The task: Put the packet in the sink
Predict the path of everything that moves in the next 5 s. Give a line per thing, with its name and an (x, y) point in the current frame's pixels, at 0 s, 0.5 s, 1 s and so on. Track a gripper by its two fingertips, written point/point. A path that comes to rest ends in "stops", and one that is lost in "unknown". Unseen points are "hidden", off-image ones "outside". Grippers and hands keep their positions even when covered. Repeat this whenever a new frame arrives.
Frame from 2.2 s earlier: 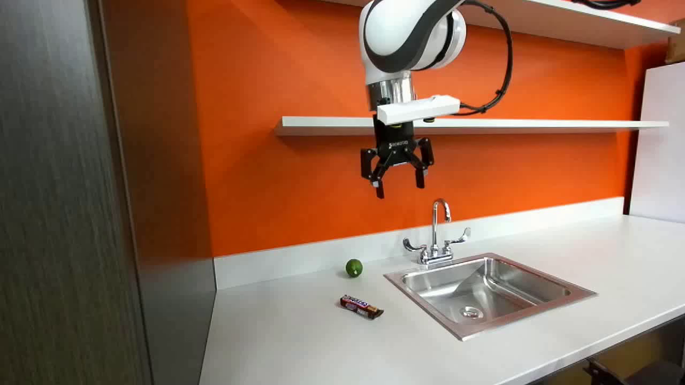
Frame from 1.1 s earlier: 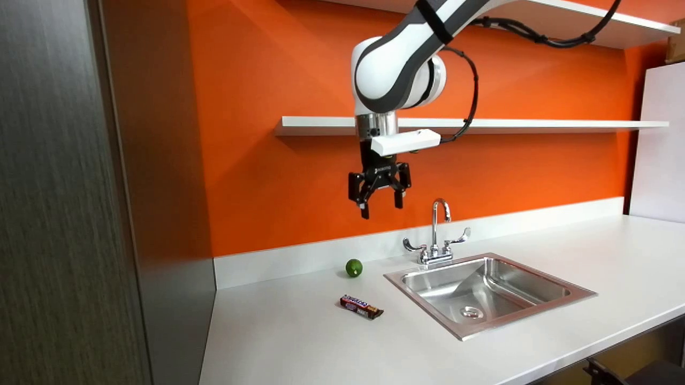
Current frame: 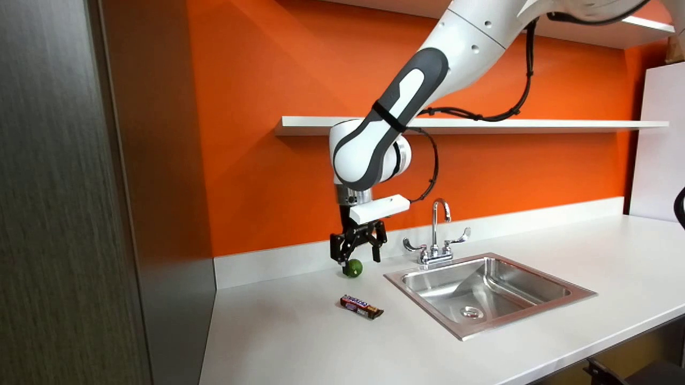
Snickers candy bar packet: (362, 307) (362, 307) (362, 307) (362, 307) (362, 307) (362, 307) (362, 306) (363, 299) (363, 281) (372, 268) (402, 270)
gripper: (375, 261)/(349, 274) (372, 271)/(346, 283) (371, 282)/(346, 295) (369, 287)/(345, 301) (369, 294)/(347, 308) (368, 299)/(346, 313) (361, 304)/(353, 309) (361, 299)/(356, 302) (360, 277)/(355, 279) (367, 265)/(362, 267) (401, 269)/(396, 271)

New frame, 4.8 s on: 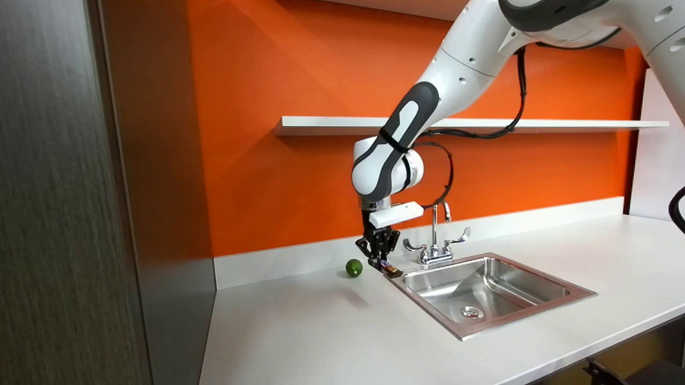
Snickers candy bar packet: (385, 268) (427, 273) (451, 280) (464, 286) (465, 294) (461, 303) (457, 310) (454, 314) stops
gripper: (384, 267)/(379, 269) (426, 272)/(421, 273) (454, 278)/(449, 279) (466, 284)/(460, 285) (466, 292)/(460, 292) (462, 301)/(456, 301) (458, 310)/(453, 310) (457, 314)/(451, 315) (456, 318)/(450, 318) (460, 317)/(446, 318) (465, 309)/(437, 312)

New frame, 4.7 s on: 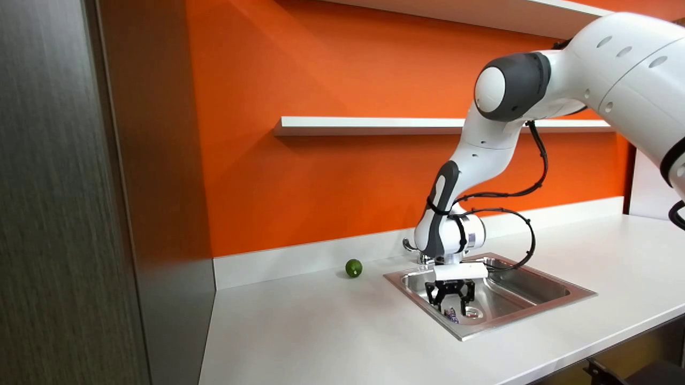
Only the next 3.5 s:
gripper: (463, 314)/(442, 316) (463, 304)/(436, 307) (462, 294)/(435, 297) (460, 283)/(433, 286) (456, 274)/(427, 277) (451, 266)/(421, 271) (456, 261)/(427, 271) (465, 268)/(435, 282)

